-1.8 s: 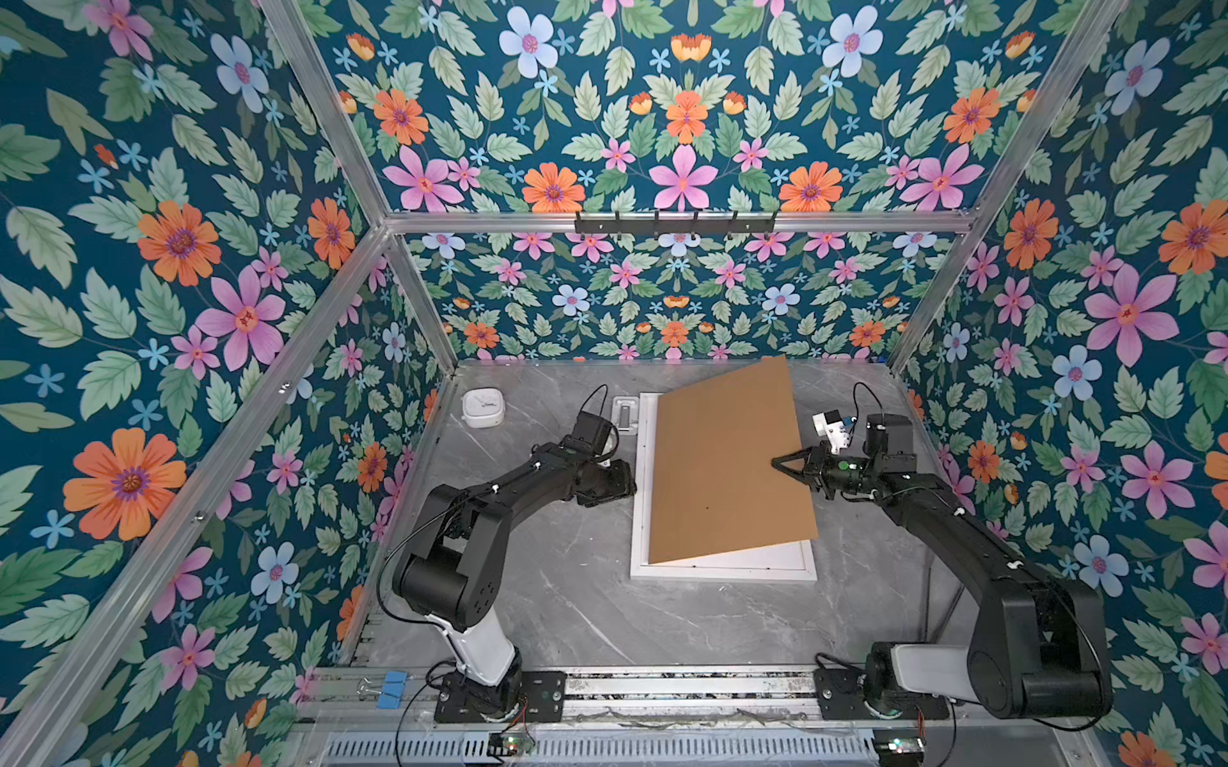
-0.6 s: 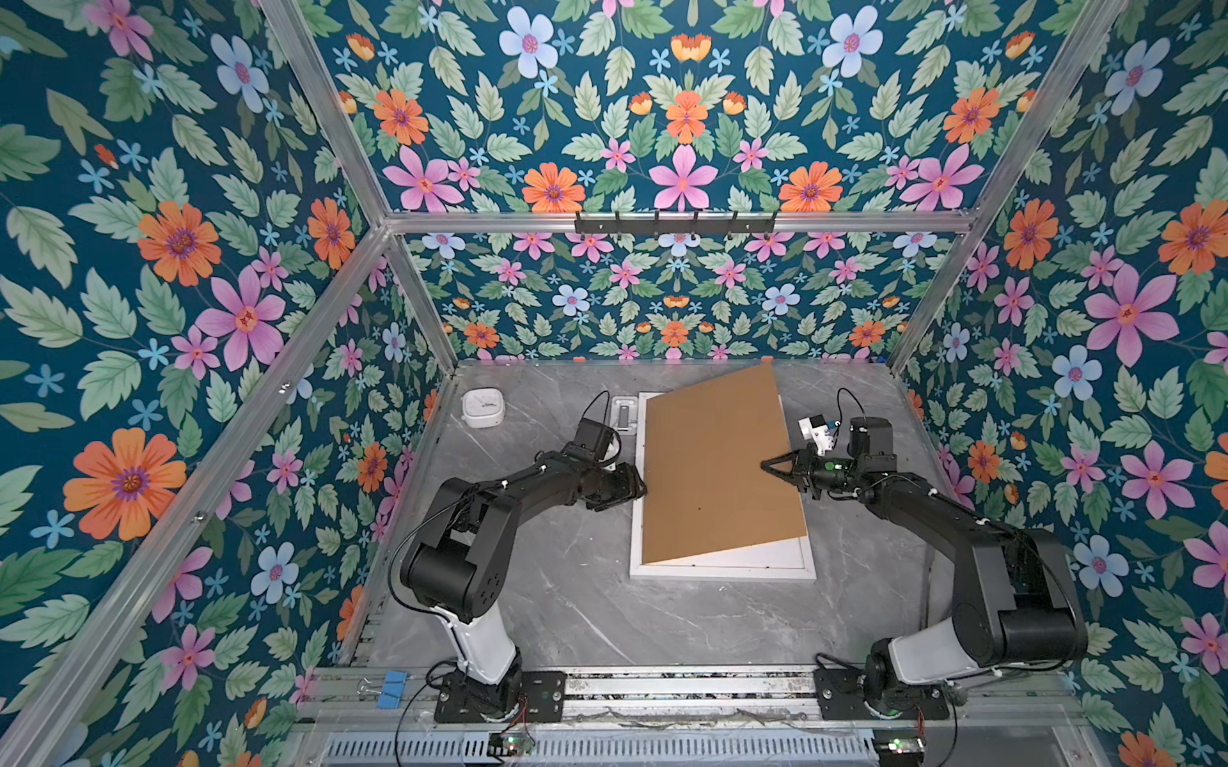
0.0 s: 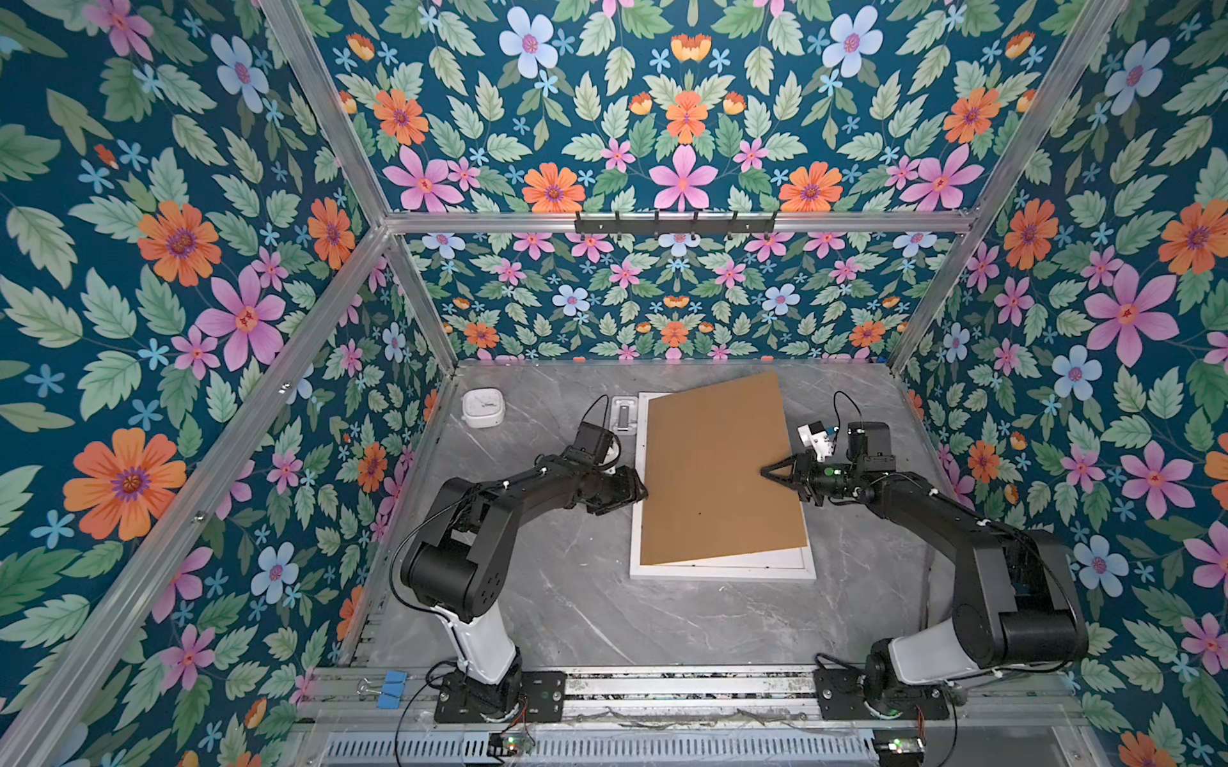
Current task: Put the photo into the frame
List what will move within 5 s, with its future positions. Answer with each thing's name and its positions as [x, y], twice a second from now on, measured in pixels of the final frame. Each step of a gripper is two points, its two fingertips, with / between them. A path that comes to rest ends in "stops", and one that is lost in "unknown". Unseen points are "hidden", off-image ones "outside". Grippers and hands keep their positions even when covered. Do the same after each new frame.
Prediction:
robot's right gripper: [762, 471]/[766, 477] [761, 466]/[772, 480] [759, 475]/[775, 491] [763, 480]/[785, 496] [769, 486]/[793, 502] [771, 487]/[796, 502] [760, 497]/[789, 510] [723, 537]/[759, 543] [699, 537]/[737, 541] [708, 489]/[747, 494] [715, 467]/[752, 474]

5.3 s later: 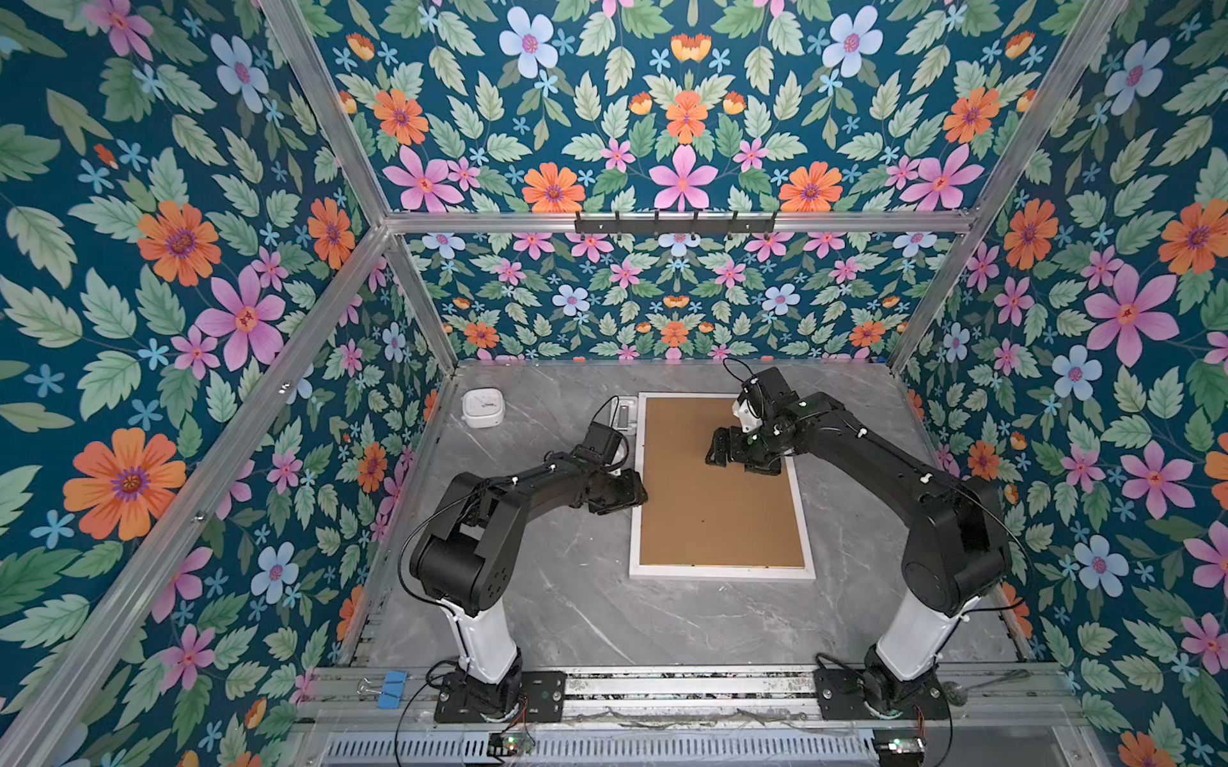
robot's left gripper: [622, 504]/[643, 498] [621, 505]/[644, 499] [629, 504]/[652, 498] [636, 508]/[660, 502] [643, 508]/[666, 503] [646, 509]/[668, 503] [648, 508]/[671, 501] [634, 507]/[660, 502] [622, 508]/[647, 502] stops
robot's right gripper: [710, 460]/[746, 467] [755, 484]/[791, 497] [771, 516]/[807, 531] [767, 522]/[801, 536] [764, 521]/[797, 534] [764, 519]/[796, 533] [762, 514]/[793, 528] [769, 525]/[803, 541] [764, 517]/[796, 534] [758, 462]/[791, 476] [736, 408]/[766, 420]

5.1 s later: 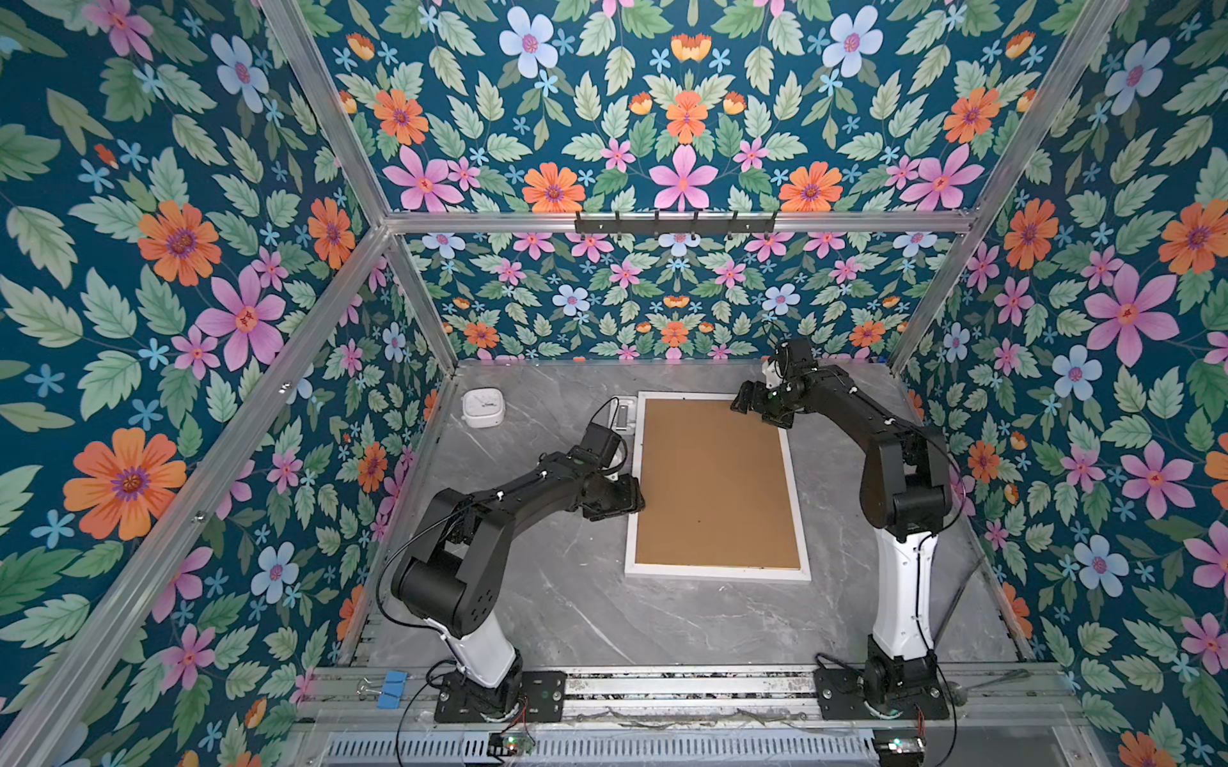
robot's right gripper: [735, 407]/[764, 418] [733, 411]/[762, 421] [740, 417]/[770, 430] [739, 475]/[772, 487] [704, 558]/[744, 561] [689, 574]/[730, 579] [687, 566]/[727, 572] [689, 563]/[728, 570] [689, 560]/[727, 572] [685, 551]/[720, 567] [741, 508]/[775, 526]

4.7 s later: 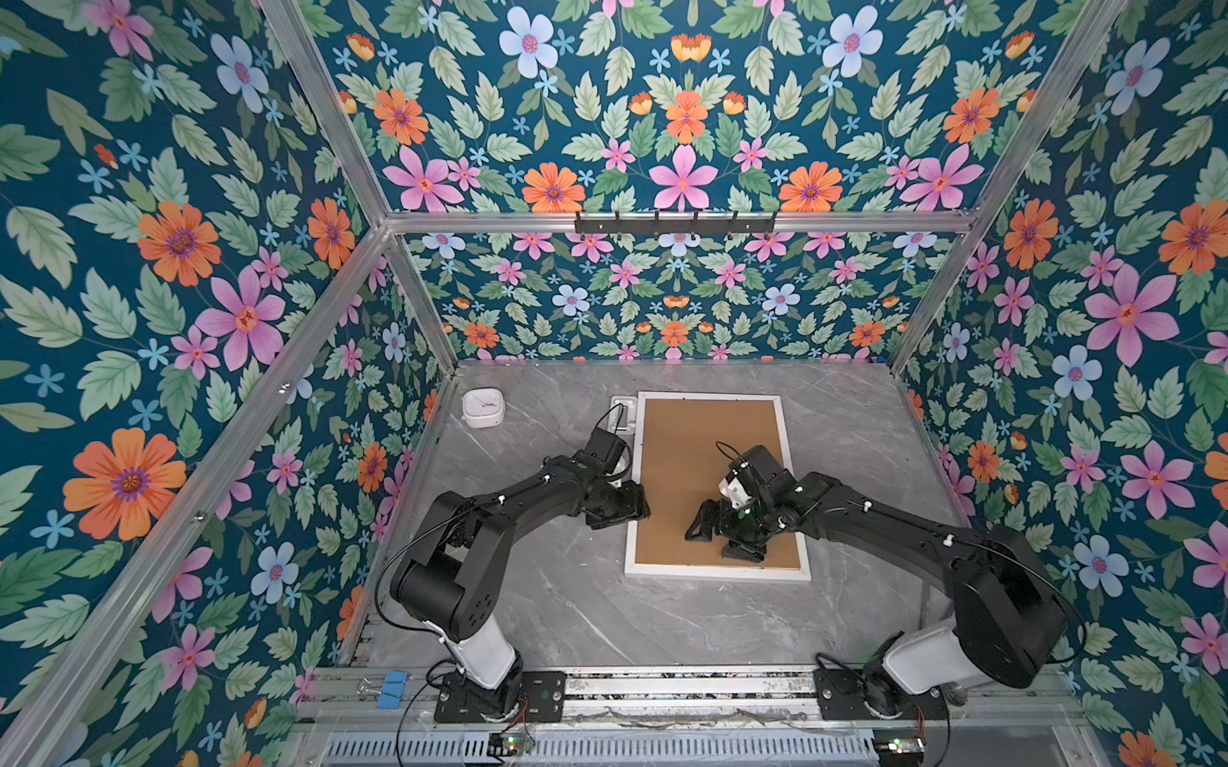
brown backing board: [714, 485] [714, 485] [714, 485] [714, 485] [714, 485] [714, 485] [712, 481] [710, 469] [724, 463] [727, 443] [730, 415]
robot's left gripper: [620, 520]/[648, 513] [622, 504]/[650, 498] [625, 506]/[653, 501] [632, 506]/[659, 500] [633, 506]/[659, 500] [635, 507]/[662, 501] [631, 504]/[657, 497] [626, 497]/[652, 490] [642, 507]/[666, 499] [637, 501]/[661, 492] [625, 468]/[649, 457]
robot's right gripper: [689, 536]/[722, 552] [769, 509]/[804, 530] [767, 524]/[802, 543] [759, 523]/[793, 541] [758, 527]/[795, 540] [764, 520]/[795, 539] [767, 509]/[788, 532] [766, 496]/[777, 514] [764, 487]/[771, 501] [774, 479]/[774, 480] [781, 435]/[781, 436]

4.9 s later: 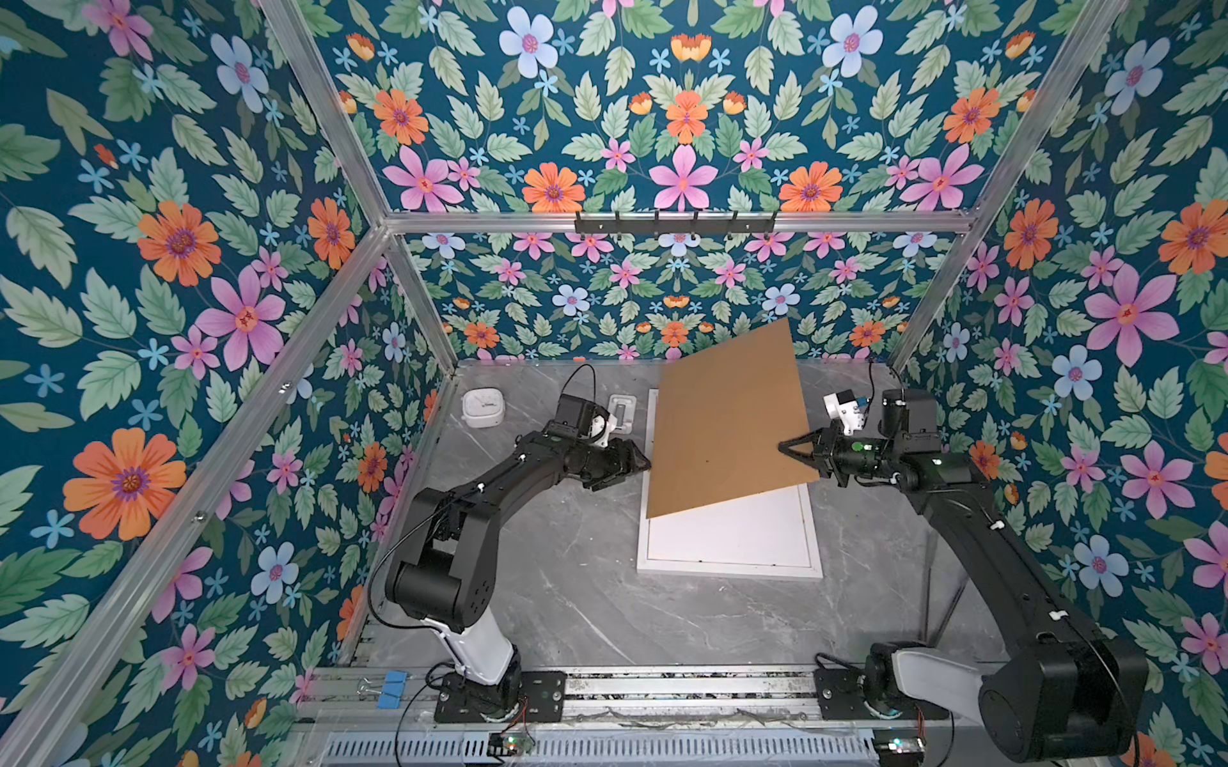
brown backing board: [727, 424] [741, 380] [768, 359] [762, 365] [737, 365] [715, 371] [700, 383] [686, 384] [677, 384] [670, 385] [669, 393]
robot's left gripper: [626, 476]/[650, 465] [619, 443]/[642, 429] [623, 428]/[643, 411] [631, 406]/[646, 386] [639, 413]/[650, 391] [618, 409]/[626, 387] [621, 409]/[628, 387] [622, 401]/[625, 389] [617, 387]/[617, 386] [613, 383]/[613, 383] [612, 393]/[612, 393]
robot's right gripper: [780, 445]/[781, 446] [796, 404]/[797, 405] [832, 383]/[832, 384] [824, 398]/[824, 399] [788, 389]/[788, 391] [784, 397]/[784, 398] [767, 404]/[768, 405] [751, 407]/[751, 408] [750, 410]/[751, 424] [784, 405]/[803, 425] [791, 414]/[814, 419]

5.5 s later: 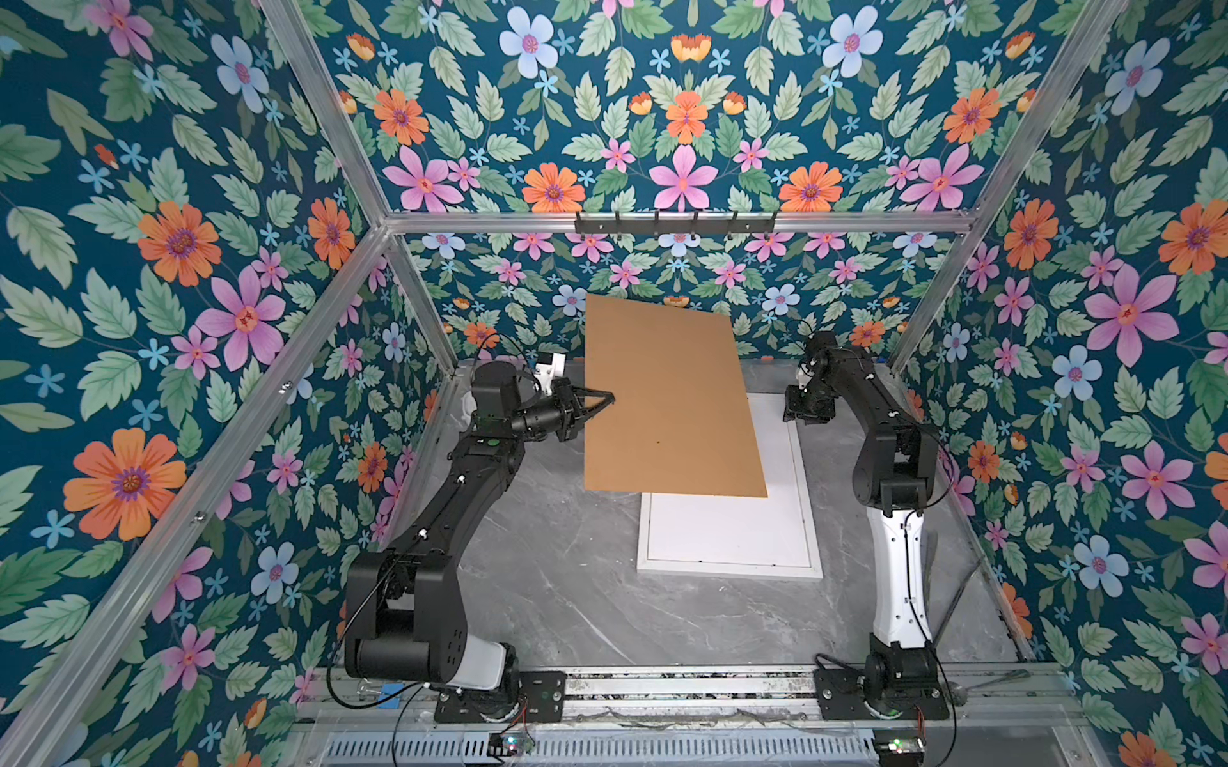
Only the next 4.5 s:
brown backing board: [668, 401] [668, 401] [668, 401] [671, 428] [679, 457] [700, 479] [720, 489] [723, 484] stops
robot's left gripper: [612, 394]/[612, 394] [611, 394]/[611, 394] [611, 394]/[611, 394] [613, 414]/[613, 414] [626, 445]/[626, 444] [648, 466]/[648, 465] [664, 475]/[664, 475] [669, 471]/[669, 471] stops
robot's right gripper: [787, 418]/[807, 421] [790, 421]/[798, 422] [785, 417]/[804, 420] [783, 402]/[810, 410] [775, 447]/[793, 467] [782, 475]/[794, 499] [793, 485]/[803, 509] [803, 485]/[813, 510] [806, 491]/[817, 516] [806, 501]/[819, 525]

